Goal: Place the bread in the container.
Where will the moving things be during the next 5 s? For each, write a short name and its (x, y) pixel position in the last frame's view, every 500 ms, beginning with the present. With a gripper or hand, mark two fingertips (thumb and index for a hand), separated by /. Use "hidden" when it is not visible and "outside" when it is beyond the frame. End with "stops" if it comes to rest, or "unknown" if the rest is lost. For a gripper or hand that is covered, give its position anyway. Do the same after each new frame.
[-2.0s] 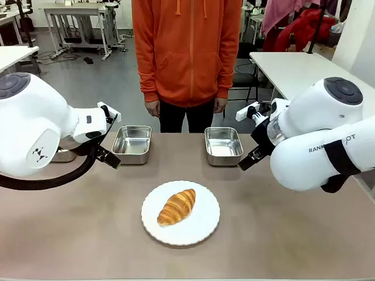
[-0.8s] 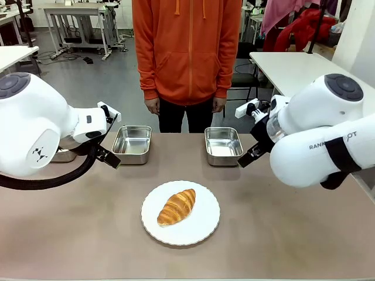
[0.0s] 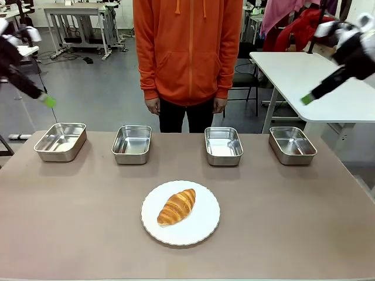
robot's left gripper: (55, 106)/(46, 98) (21, 117)/(21, 103) (25, 113)/(25, 100) outside outside (8, 81)/(6, 76) stops
robot's right gripper: (315, 93)/(299, 103) (337, 93)/(325, 102) (338, 90)/(326, 100) (356, 76)/(348, 82) (364, 68)/(358, 71) (360, 72)/(353, 75) stops

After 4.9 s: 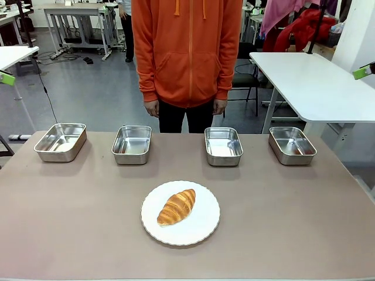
hand on the left: (158, 115)/(158, 118) (158, 115)/(158, 118) (158, 115)/(158, 118) (158, 115)/(158, 118) (158, 114)/(158, 117) (158, 114)/(157, 117) (158, 114)/(157, 117) (158, 114)/(158, 117) (160, 113)/(159, 116) (166, 111)/(165, 114) (171, 111)/(170, 115)
hand on the right: (214, 112)/(213, 115) (214, 112)/(213, 115) (214, 112)/(213, 115) (214, 111)/(213, 115) (214, 111)/(213, 115) (214, 111)/(213, 115) (214, 111)/(213, 115) (216, 112)/(215, 116) (225, 114)/(226, 118) (259, 121)/(267, 125) (272, 124)/(284, 127)

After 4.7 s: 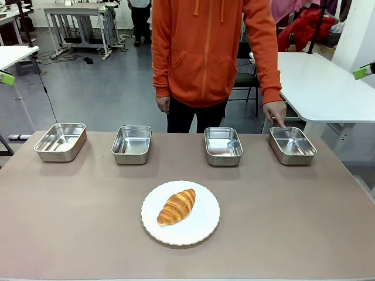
hand on the left: (169, 111)/(168, 114) (172, 112)/(171, 115) (172, 113)/(172, 116) (159, 113)/(158, 116) (150, 114)/(150, 117) (154, 113)/(154, 117) stops
robot's right gripper: (360, 73)/(353, 76) (360, 73)/(353, 76) (360, 73)/(353, 76) (342, 65)/(334, 68) (295, 72)/(274, 75) (243, 121)/(212, 120) (234, 139)/(203, 137) (232, 142)/(200, 140) (208, 180)/(172, 170) (189, 206)/(159, 191) (192, 219)/(165, 205)

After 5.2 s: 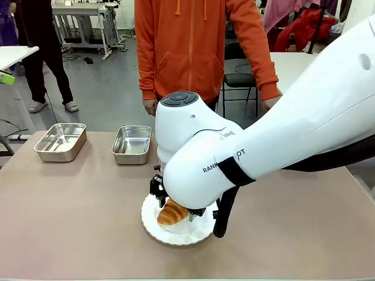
croissant: (177, 207) (177, 207) (177, 207) (178, 207) (176, 208) (181, 188) (229, 144) (271, 128) (283, 128) (289, 131) (287, 135)
robot's right gripper: (191, 220)/(163, 207) (193, 218)/(167, 204) (191, 218)/(166, 202) (186, 220)/(169, 210) (182, 220)/(171, 214) (183, 204)/(172, 197) (230, 143)/(217, 138) (282, 132)/(270, 131) (282, 134)/(270, 132) (300, 132)/(289, 133) (291, 139)/(283, 141)

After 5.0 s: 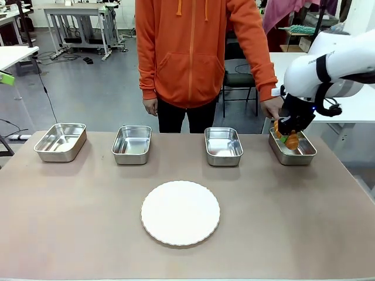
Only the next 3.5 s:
croissant: (287, 135) (287, 135) (287, 144) (287, 148) stops
hand on the right: (271, 118)/(281, 126) (271, 118)/(281, 126) (271, 118)/(281, 126) (271, 118)/(281, 126) (254, 119)/(261, 124) (233, 117)/(236, 120) (224, 113)/(222, 117) (214, 114)/(212, 118)
robot's right gripper: (291, 139)/(283, 141) (296, 136)/(280, 140) (301, 133)/(282, 138) (300, 134)/(282, 139) (300, 133)/(282, 139) (314, 120)/(290, 124) (332, 138)/(304, 143) (330, 147)/(302, 152)

